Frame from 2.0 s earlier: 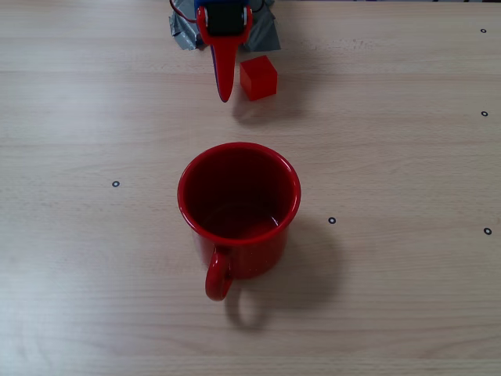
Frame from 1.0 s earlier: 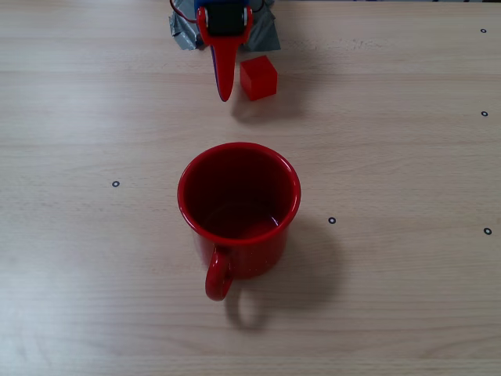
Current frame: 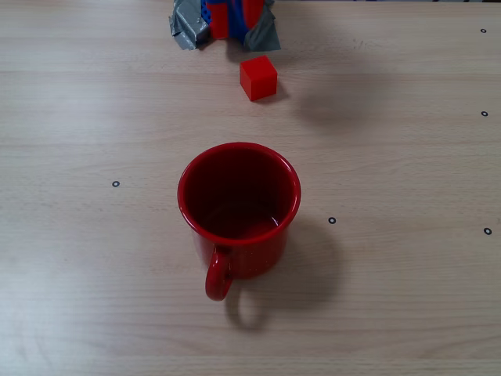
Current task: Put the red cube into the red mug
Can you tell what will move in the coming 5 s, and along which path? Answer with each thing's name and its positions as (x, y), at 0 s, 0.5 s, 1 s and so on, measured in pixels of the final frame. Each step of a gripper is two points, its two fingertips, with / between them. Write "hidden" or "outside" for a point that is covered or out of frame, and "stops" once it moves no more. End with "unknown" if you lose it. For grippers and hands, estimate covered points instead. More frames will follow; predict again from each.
gripper: (250, 27)/(249, 28) (270, 9)/(267, 10) (278, 35)/(275, 36) (279, 43)/(279, 43) (280, 41)/(282, 40) (282, 43)/(287, 42) (267, 47)/(283, 44) (214, 56)/(281, 44) (220, 68)/(282, 54) (228, 81)/(282, 64) (227, 84)/(277, 67)

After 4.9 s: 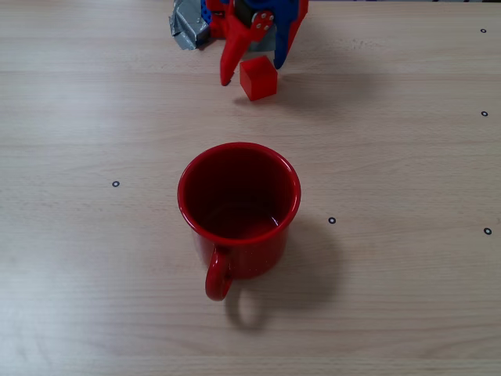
red cube: (258, 78) (265, 77) (266, 77) (263, 81) (265, 72) (260, 38) (255, 38) (250, 99) (247, 137) (244, 155) (237, 219)
gripper: (225, 84)/(277, 67) (243, 82)/(278, 65) (249, 82)/(278, 65) (246, 87)/(271, 67) (256, 81)/(265, 64) (252, 45)/(258, 36) (248, 48)/(252, 39) (244, 114)/(245, 97) (239, 152)/(241, 132) (236, 169)/(238, 149) (235, 183)/(237, 154)

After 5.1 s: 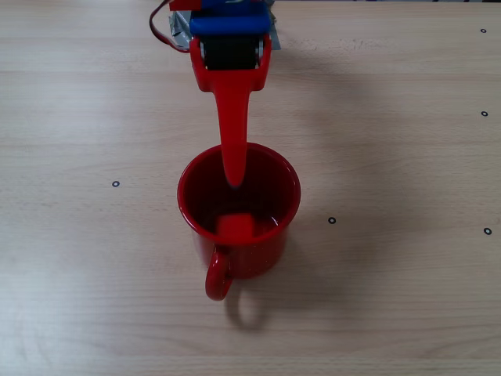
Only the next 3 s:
red cube: (236, 230) (245, 236) stops
gripper: (235, 186)/(237, 154) (236, 186)/(237, 157) (233, 129)/(234, 115) (230, 67)/(230, 70) (227, 55)/(227, 61) (228, 89)/(228, 94) (222, 101)/(223, 104)

